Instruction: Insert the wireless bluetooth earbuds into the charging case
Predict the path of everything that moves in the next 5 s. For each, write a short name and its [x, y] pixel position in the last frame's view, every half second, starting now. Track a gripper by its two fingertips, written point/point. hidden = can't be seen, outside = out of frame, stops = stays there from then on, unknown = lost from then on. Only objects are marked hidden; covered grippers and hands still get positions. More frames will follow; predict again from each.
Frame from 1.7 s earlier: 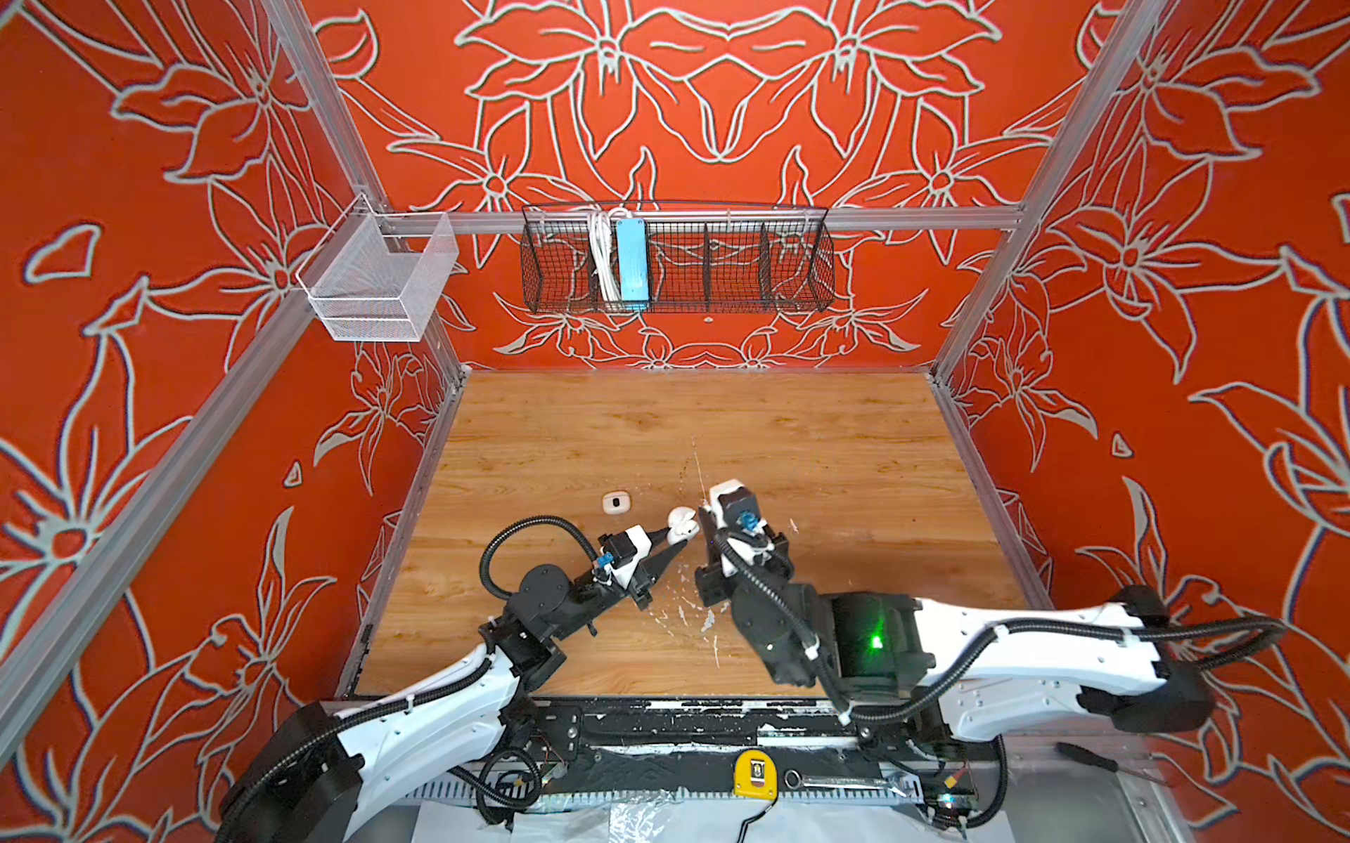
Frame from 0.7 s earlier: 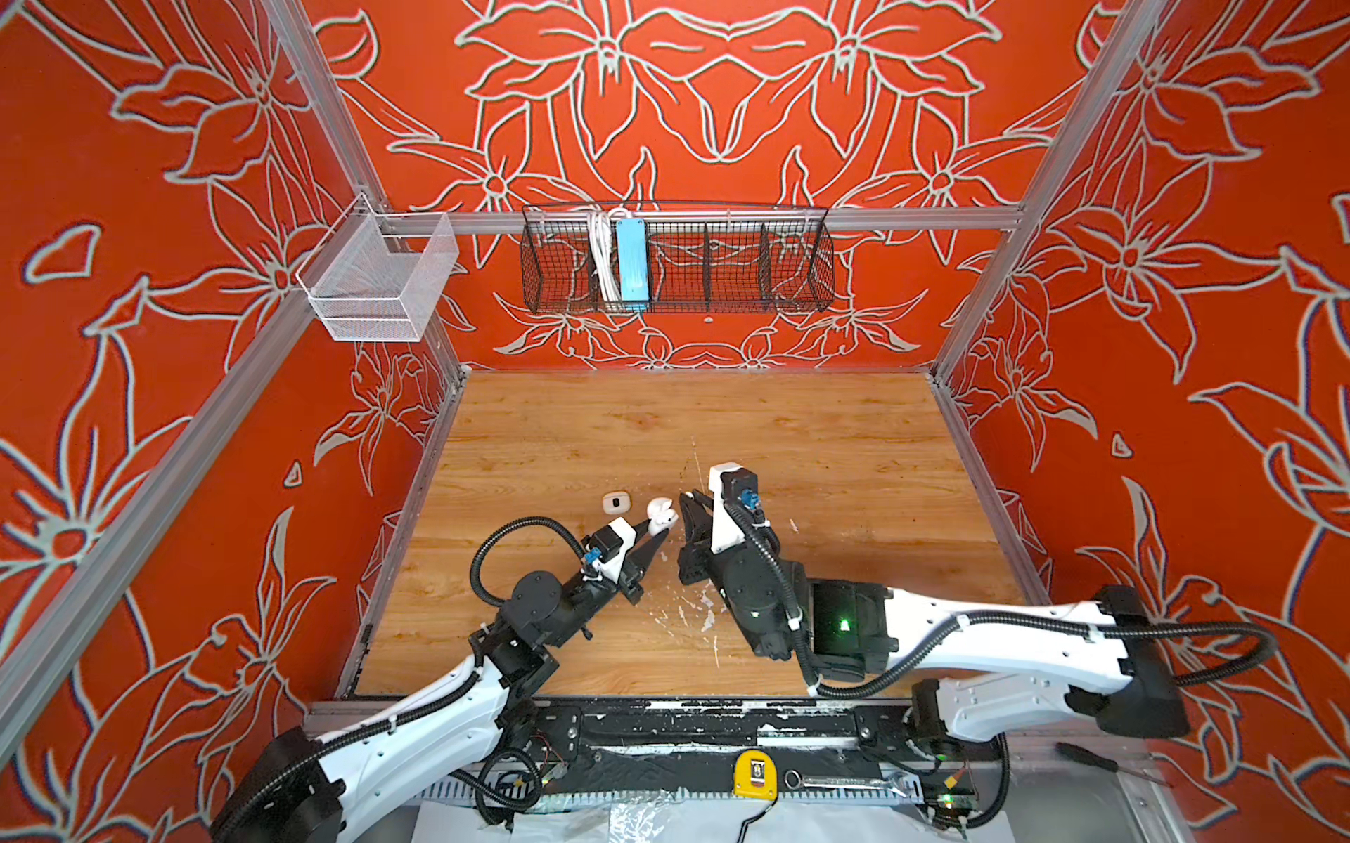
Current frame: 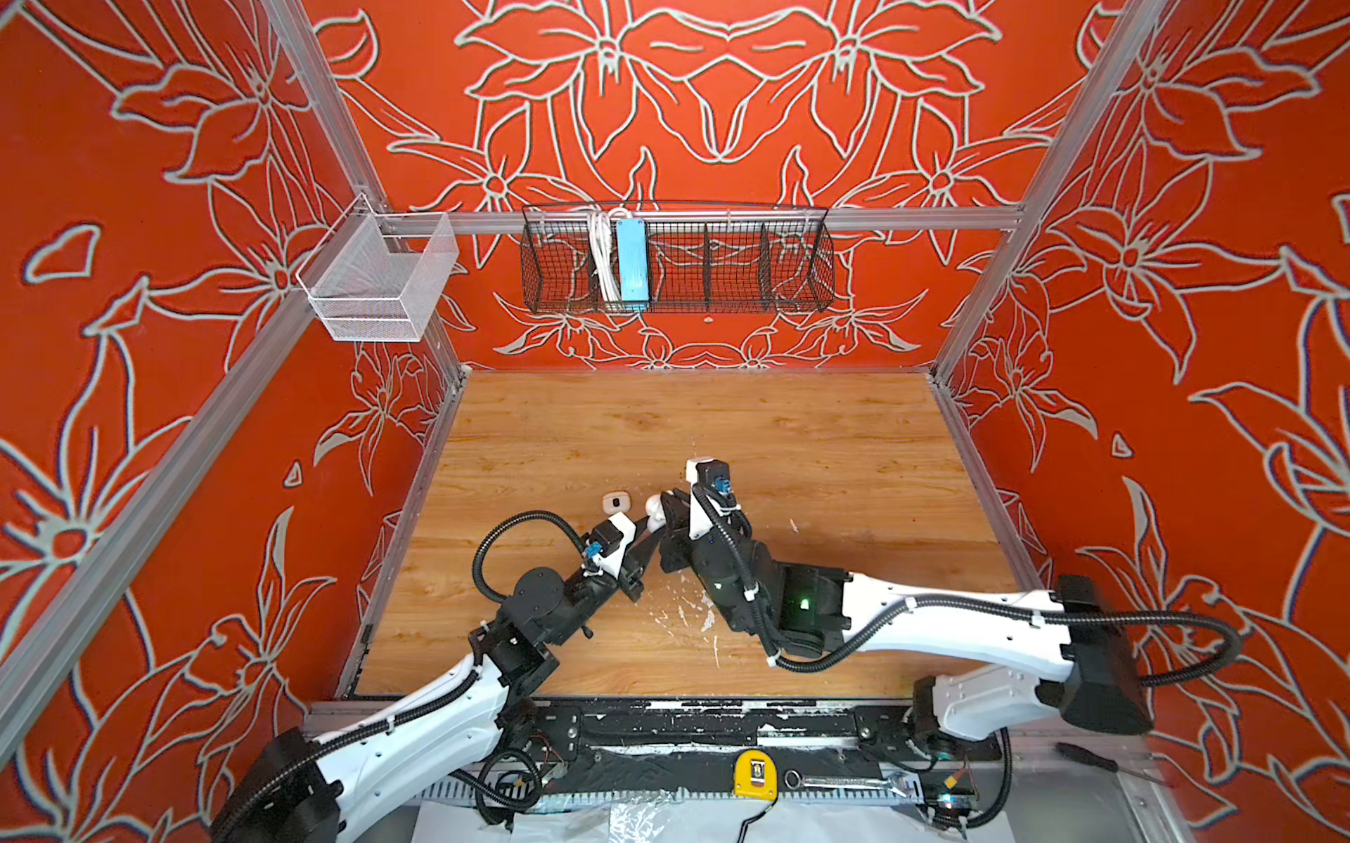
right gripper: [662, 497]/[671, 493] [658, 501]/[667, 498] [658, 508]/[666, 505] [663, 517]/[671, 513] [667, 521]/[675, 516] [663, 521]/[672, 516] [664, 521]/[673, 516] [659, 522]/[668, 518] [658, 524]/[667, 520] [652, 537]/[662, 533] [684, 534]/[708, 523]

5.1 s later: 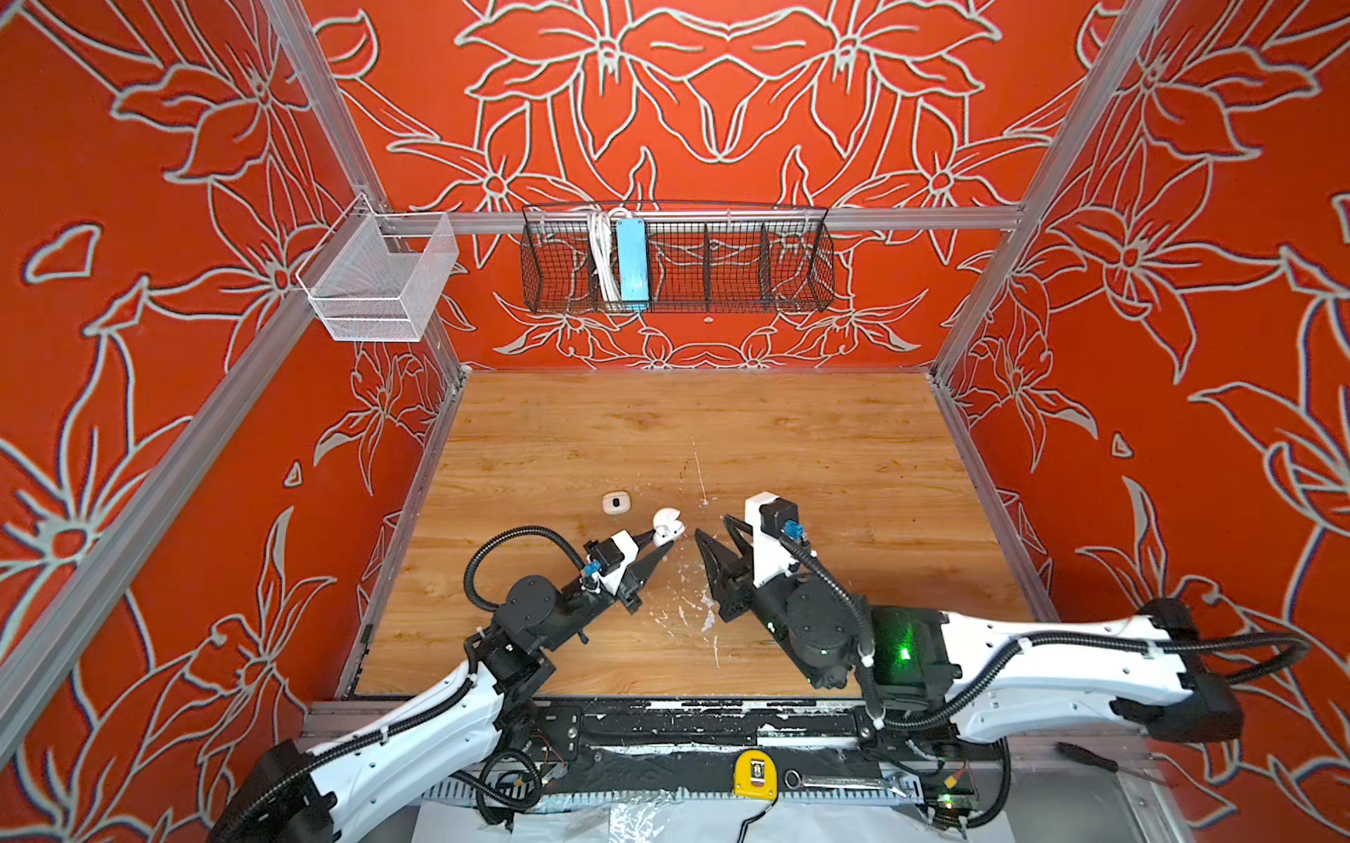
white round earbud charging case: [667, 525] [686, 542] [686, 543] [686, 544] [693, 547] [716, 555] [728, 574] [735, 586] [732, 579] stops
left gripper: [656, 531]/[673, 542] [673, 546]/[681, 563] [674, 547]/[683, 564] [675, 548]/[683, 565] [684, 549]/[694, 565] [706, 554]/[714, 572] [717, 570]/[724, 591] [725, 580]/[731, 603] [721, 574]/[729, 594] stops
right gripper: [696, 531]/[726, 518] [679, 552]/[709, 531] [682, 546]/[700, 534] [682, 542]/[694, 535] [720, 530]/[733, 525] [783, 518]/[805, 511] [767, 532]/[787, 523] [752, 542]/[770, 532] [740, 545]/[756, 534] [732, 547]/[747, 536] [723, 549]/[738, 540]

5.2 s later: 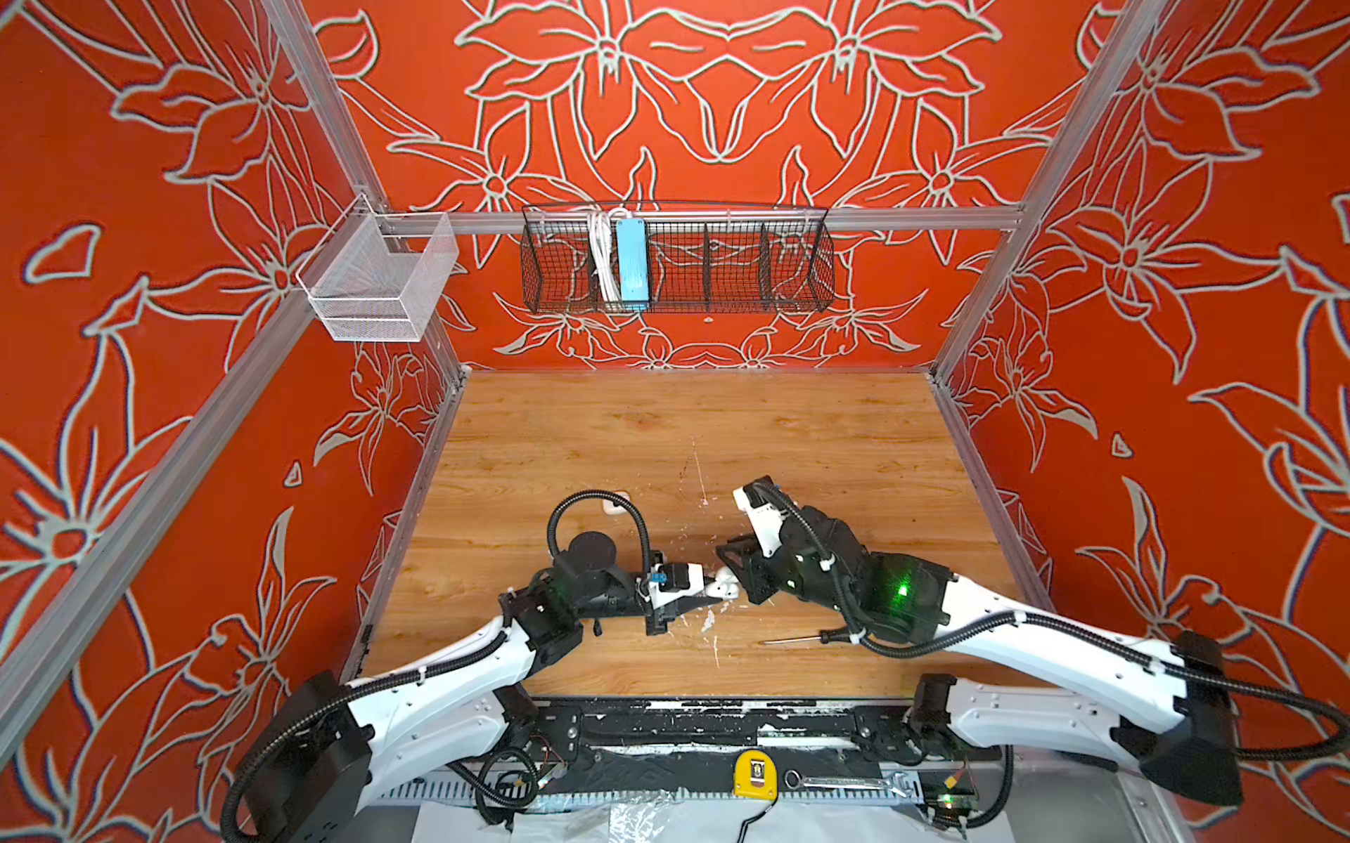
white round earbud charging case: [723, 586] [722, 582] [719, 575] [715, 554] [711, 521] stops
left gripper: [715, 577]/[721, 599] [713, 575]/[720, 594] [710, 569]/[717, 586] [708, 548]/[713, 564] [706, 512]/[710, 530] [685, 495]/[689, 515] [650, 495]/[652, 516] [614, 495]/[614, 518] [584, 494]/[584, 518] [573, 501]/[575, 526] [573, 504]/[575, 529]
right gripper: [717, 550]/[732, 542] [726, 555]/[738, 546] [739, 565]/[750, 555] [759, 563]/[772, 555] [787, 553]/[804, 547] [817, 543]/[836, 536] [849, 535]/[869, 521] [881, 527]/[902, 506] [866, 516]/[880, 505] [850, 504]/[859, 500] [850, 502]/[858, 497]

